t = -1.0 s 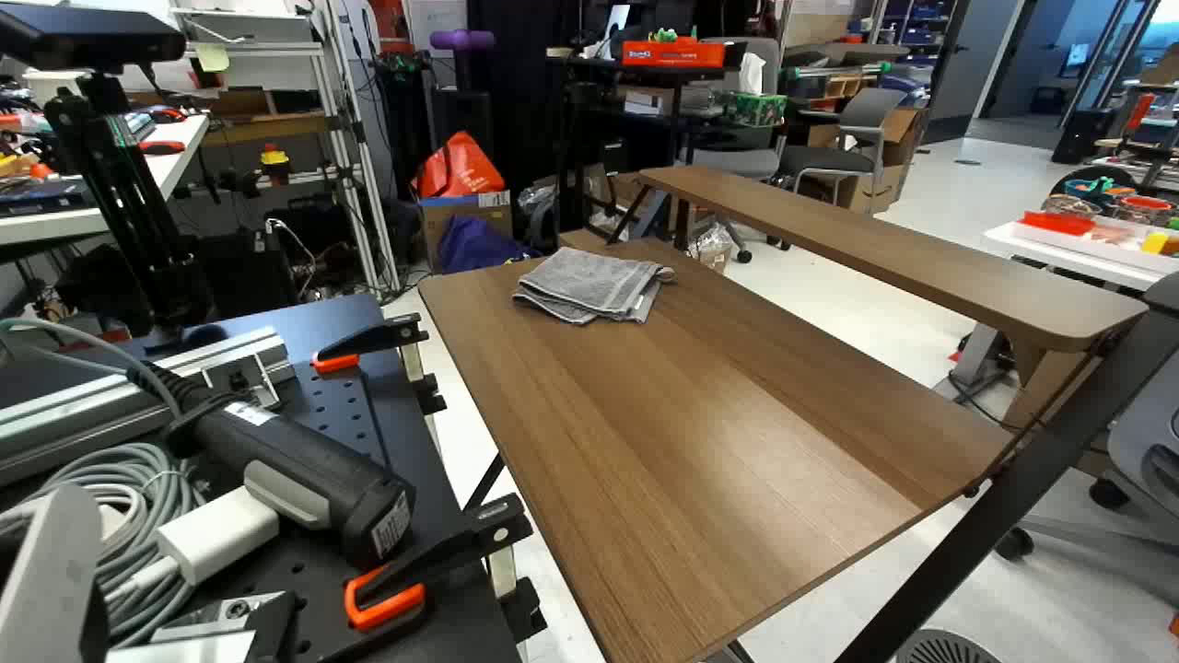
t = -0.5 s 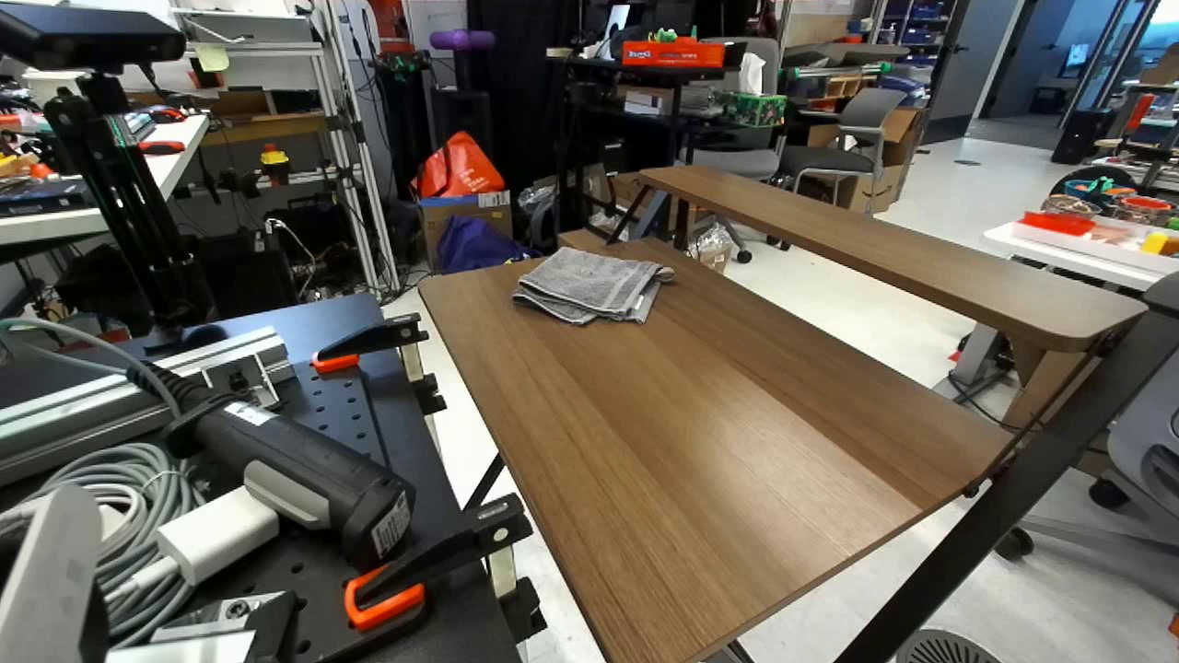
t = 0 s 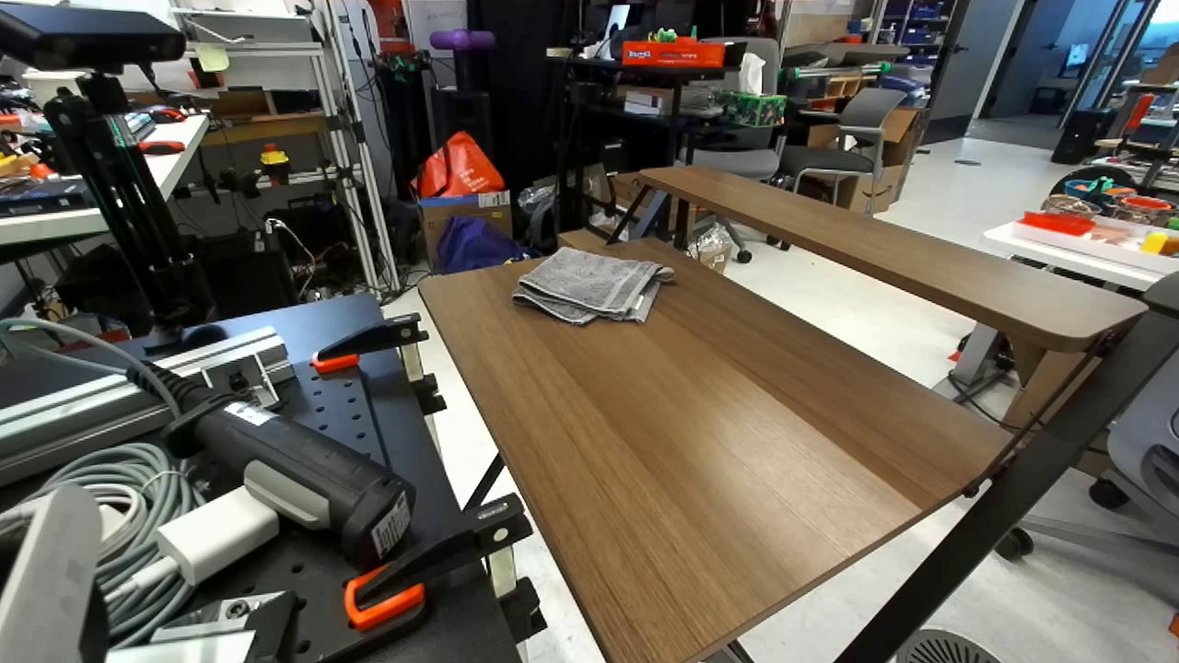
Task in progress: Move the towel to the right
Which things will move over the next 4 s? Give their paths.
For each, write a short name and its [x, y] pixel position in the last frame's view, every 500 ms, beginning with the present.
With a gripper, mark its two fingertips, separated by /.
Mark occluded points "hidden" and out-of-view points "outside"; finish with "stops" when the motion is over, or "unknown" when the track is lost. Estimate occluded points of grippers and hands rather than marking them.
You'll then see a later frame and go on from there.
folded grey towel: [591, 285] [591, 285] [591, 285] [591, 285] [591, 285] [591, 285] [591, 285] [598, 288] [629, 312]
gripper: outside outside outside [414, 83]/[403, 83] [515, 189]/[497, 178] [568, 247]/[548, 230] [579, 267]/[559, 246] [599, 291]/[578, 267] [634, 316]/[612, 291]

